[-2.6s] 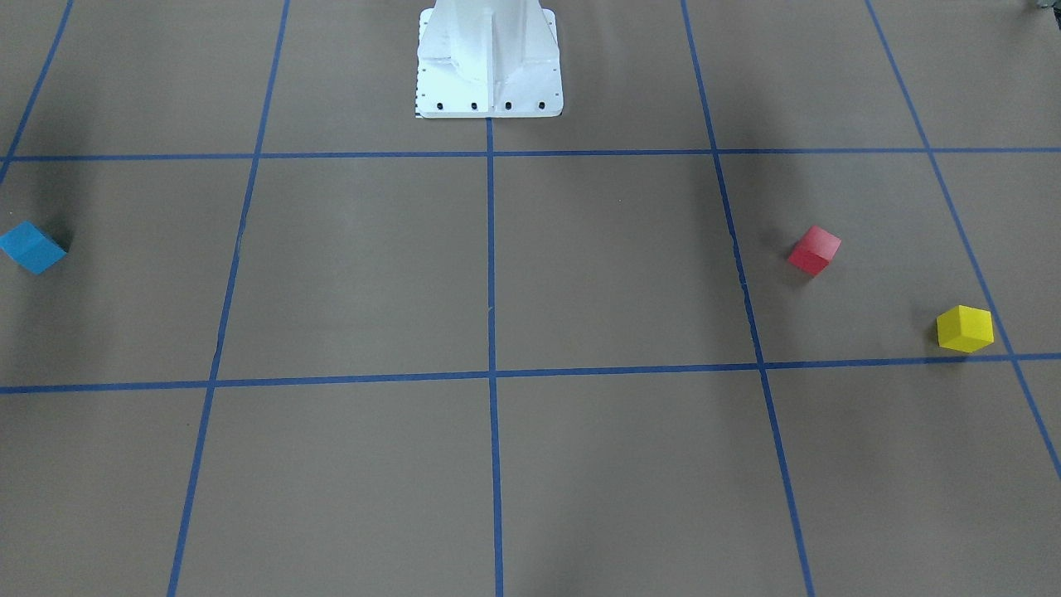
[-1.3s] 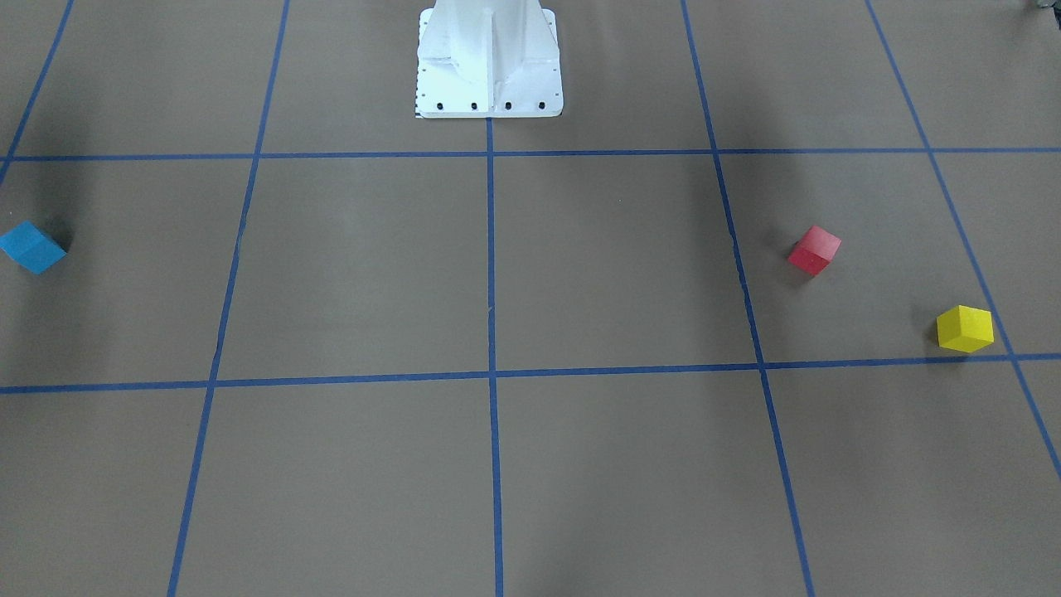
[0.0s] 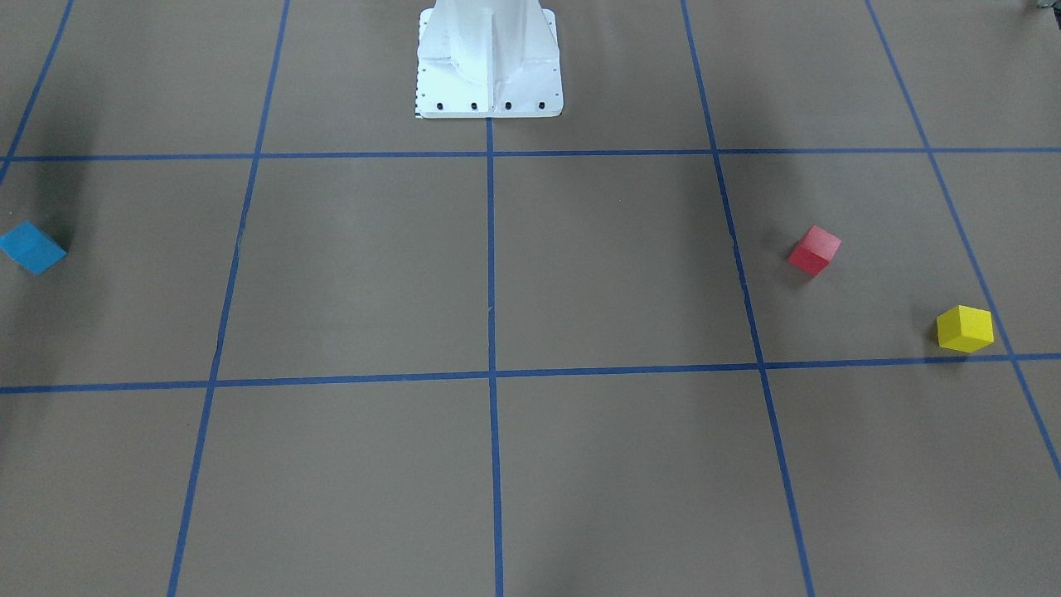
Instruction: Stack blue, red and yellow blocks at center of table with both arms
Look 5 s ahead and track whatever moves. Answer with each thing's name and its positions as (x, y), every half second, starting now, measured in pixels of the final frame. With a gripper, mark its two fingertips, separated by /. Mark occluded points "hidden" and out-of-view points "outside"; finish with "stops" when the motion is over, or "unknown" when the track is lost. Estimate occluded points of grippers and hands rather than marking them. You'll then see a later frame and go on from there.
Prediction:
blue block: (32, 247) (32, 247) (32, 247) (32, 247) (32, 247) (32, 247) (47, 253) (92, 270) (136, 287) (225, 287) (339, 277)
robot's right gripper: outside outside (17, 262)/outside (31, 263)/outside (37, 261)/outside (49, 259)/(8, 236) (50, 257)/(20, 241) (71, 271)/(48, 260) (172, 298)/(146, 289) (328, 287)/(295, 282) (435, 267)/(400, 266)

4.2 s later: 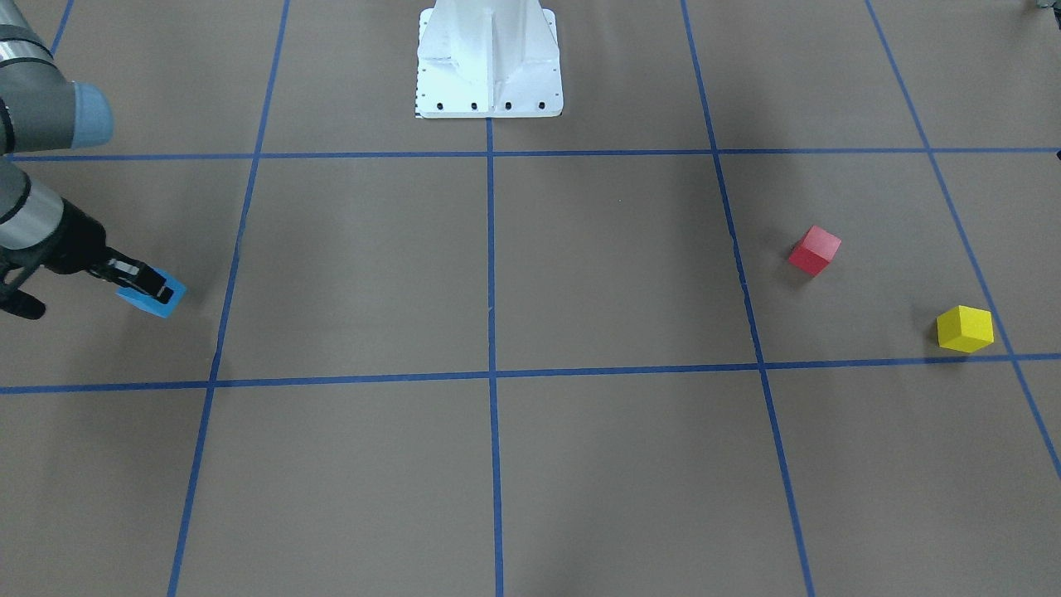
blue block: (152, 294) (266, 283) (379, 273) (438, 275) (455, 285) (472, 296) (478, 301) (482, 305) stops
robot's right gripper: (227, 294)/(199, 287) (374, 277)/(340, 274) (457, 269)/(423, 269) (483, 285)/(449, 286) (493, 301)/(459, 301) (492, 308)/(458, 307) (500, 317)/(467, 316) stops

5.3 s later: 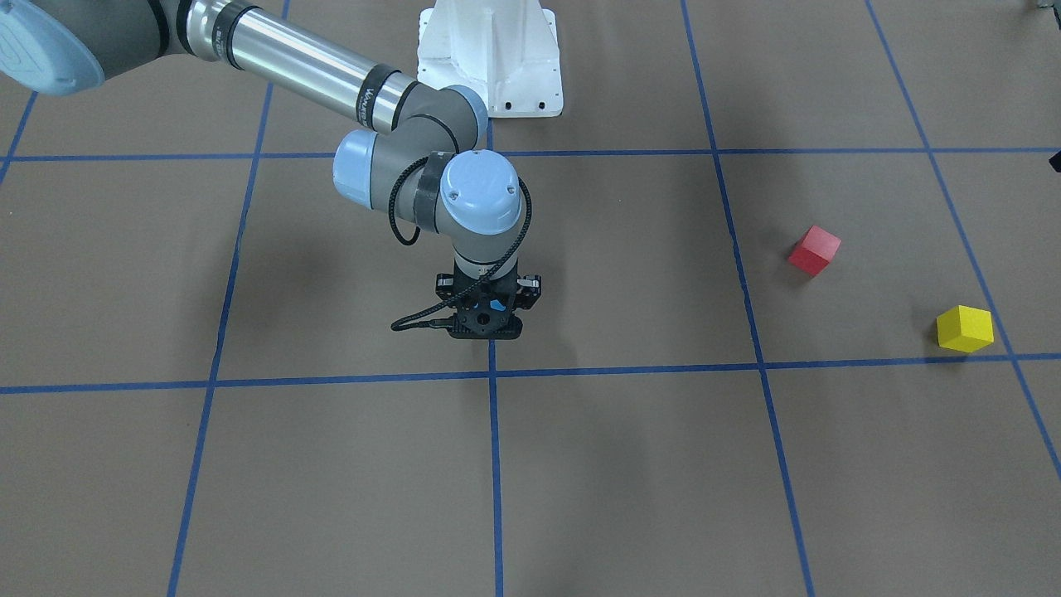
robot's left gripper: outside/(1057, 167) outside/(1057, 166) outside/(1036, 176) (972, 207)/(922, 217) (883, 229)/(828, 232) (868, 240)/(810, 222) (853, 247)/(799, 222) (846, 256)/(795, 230) (843, 265)/(791, 239) stops
robot's right gripper: (507, 314)/(475, 314) (508, 314)/(475, 314) (526, 309)/(467, 310) (473, 295)/(413, 297) (426, 287)/(367, 289) (414, 290)/(354, 290) (391, 287)/(331, 287) stops

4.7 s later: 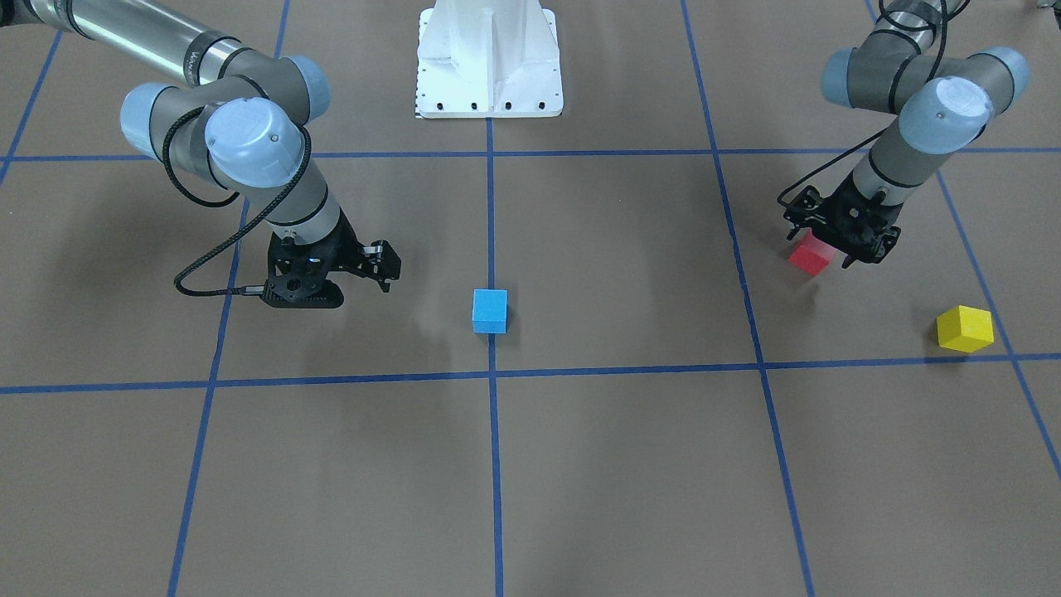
red block: (812, 252) (788, 247) (764, 242) (738, 238) (658, 256) (577, 275) (502, 292) (498, 290) (493, 289) stops
robot's left gripper: (842, 265)/(792, 239) (838, 265)/(790, 241) (816, 254)/(787, 239) (749, 244)/(717, 233) (645, 262)/(609, 256) (557, 289)/(520, 286) (522, 303)/(485, 300) (517, 303)/(481, 298) (511, 301)/(475, 297) stops
robot's right gripper: (385, 287)/(326, 287) (386, 287)/(326, 287) (386, 287)/(326, 287) (360, 293)/(300, 291) (281, 311)/(218, 310) (179, 318)/(112, 319) (136, 311)/(69, 313) (125, 307)/(60, 309) stops

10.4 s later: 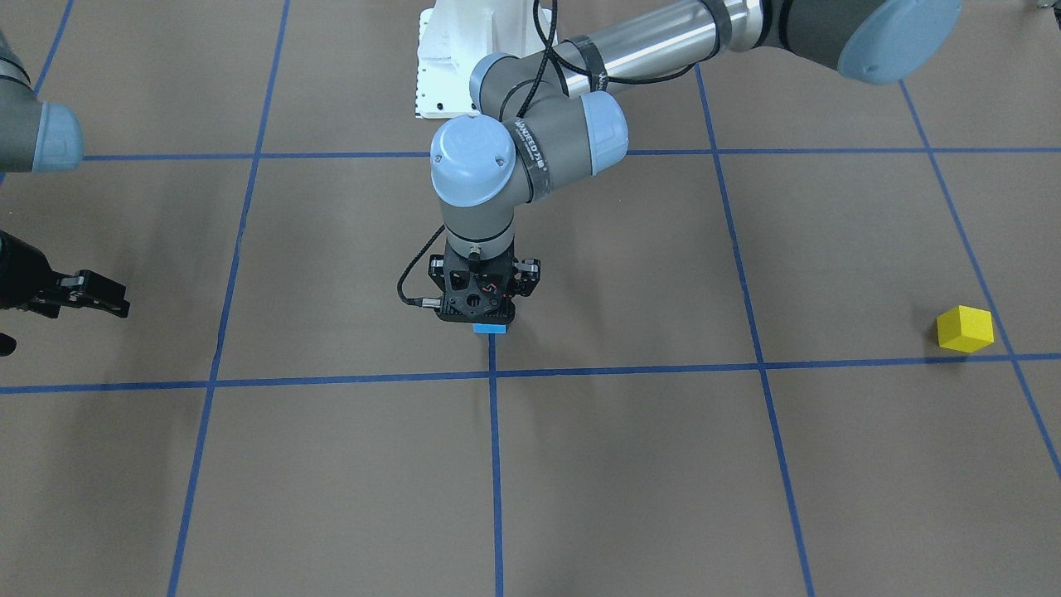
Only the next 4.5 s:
robot's left gripper: (505, 305)/(470, 303) (507, 303)/(466, 301) (516, 300)/(455, 296) (566, 277)/(501, 271) (737, 273)/(671, 263) (931, 309)/(862, 296) (1028, 349)/(961, 331) (1032, 357)/(968, 339) (1012, 353)/(951, 335) (995, 340)/(938, 322)

